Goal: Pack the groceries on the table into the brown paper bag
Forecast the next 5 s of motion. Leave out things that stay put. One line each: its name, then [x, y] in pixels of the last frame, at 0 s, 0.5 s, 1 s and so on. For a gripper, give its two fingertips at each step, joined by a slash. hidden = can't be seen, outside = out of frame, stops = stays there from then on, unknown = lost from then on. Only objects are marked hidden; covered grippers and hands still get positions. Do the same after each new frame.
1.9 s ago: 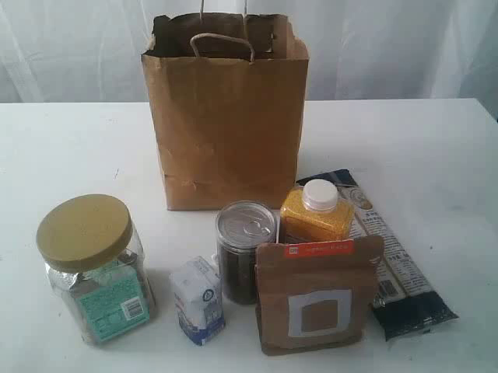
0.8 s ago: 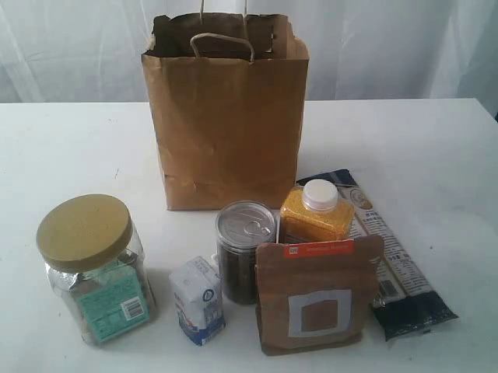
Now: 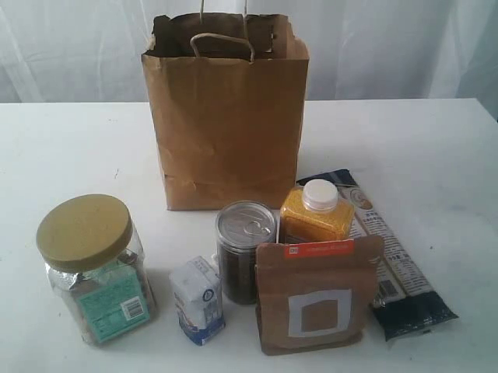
yellow grain bottle with white cap: [315, 228] [315, 228] [315, 228] [315, 228] [315, 228] [315, 228] [318, 225] [324, 216] [328, 214] [338, 179] [352, 124]
robot's right gripper: outside outside [467, 91]/[467, 91] [383, 137]/[384, 137] [315, 176]/[331, 130] [298, 213]/[325, 168] [299, 223]/[321, 185] [318, 216]/[332, 184] [319, 210]/[335, 178] [332, 185]/[352, 152] [342, 154]/[367, 119]

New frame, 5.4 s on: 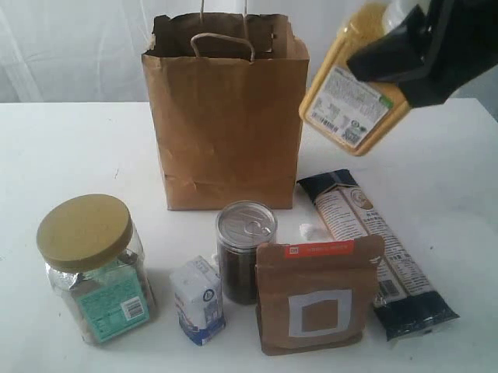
yellow grain bottle with white cap: [363, 79] [302, 25] [227, 8] hidden [275, 18] [283, 38] [281, 57] [279, 72] hidden hidden hidden
brown paper bag: [226, 111] [226, 111] [226, 111] [226, 111] [227, 111] [230, 110] [238, 107] [242, 107] [234, 106] stops
robot's right gripper: [357, 61]/[393, 20] outside outside outside outside outside [271, 19]/[306, 16] [274, 26]/[308, 19] [267, 21]/[311, 13] outside outside

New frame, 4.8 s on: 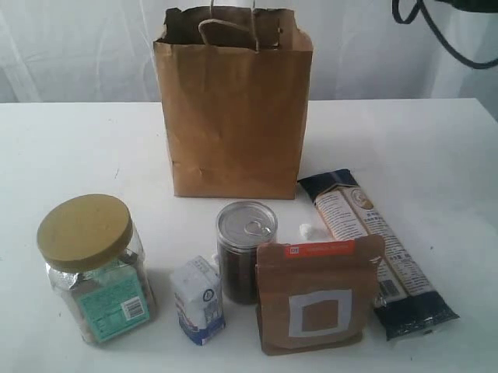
dark can with silver lid: [246, 253] [246, 253] [246, 253] [246, 253] [246, 253] [246, 253] [246, 253] [246, 253] [246, 252] [247, 251] [240, 228]
robot's right gripper: outside [324, 12]/[337, 6] [475, 43]/[475, 42] [409, 129]/[409, 129] [315, 181]/[315, 181] [349, 198]/[349, 198] [269, 185]/[270, 182] [218, 231]/[250, 180] [214, 248]/[248, 201] [215, 243]/[248, 206] [205, 214]/[239, 177]

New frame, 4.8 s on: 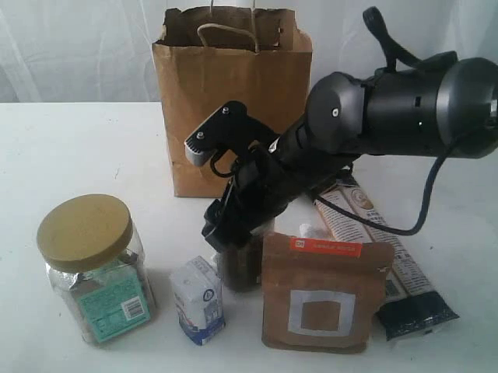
dark can with silver lid: [244, 242] [235, 208] [211, 115] [213, 76] [214, 36] [221, 3] [231, 3] [241, 11] hidden hidden hidden
robot's right gripper: [211, 233]/[244, 196] [197, 195]/[236, 159] [153, 62]/[211, 38] outside outside outside outside outside outside outside [182, 1]/outside

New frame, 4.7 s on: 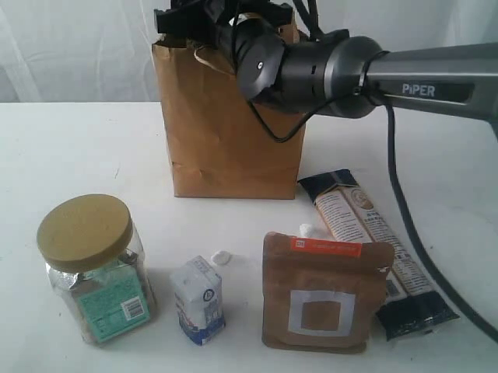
robot's right gripper: outside [181, 4]/[232, 2] outside outside outside [288, 48]/[289, 47] outside outside outside outside outside

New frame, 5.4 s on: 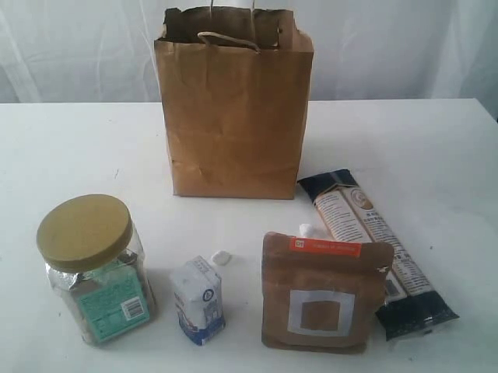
clear jar with gold lid: [97, 269] [97, 269] [97, 269] [97, 269] [97, 269] [97, 269] [94, 266] [89, 258] [86, 253] [86, 253] [87, 247]
robot's left gripper: outside outside outside outside outside [33, 226]/[36, 226] [102, 323]/[104, 322] [89, 294]/[92, 294] outside/[3, 235] [30, 228]/[33, 227] [70, 256]/[73, 255]

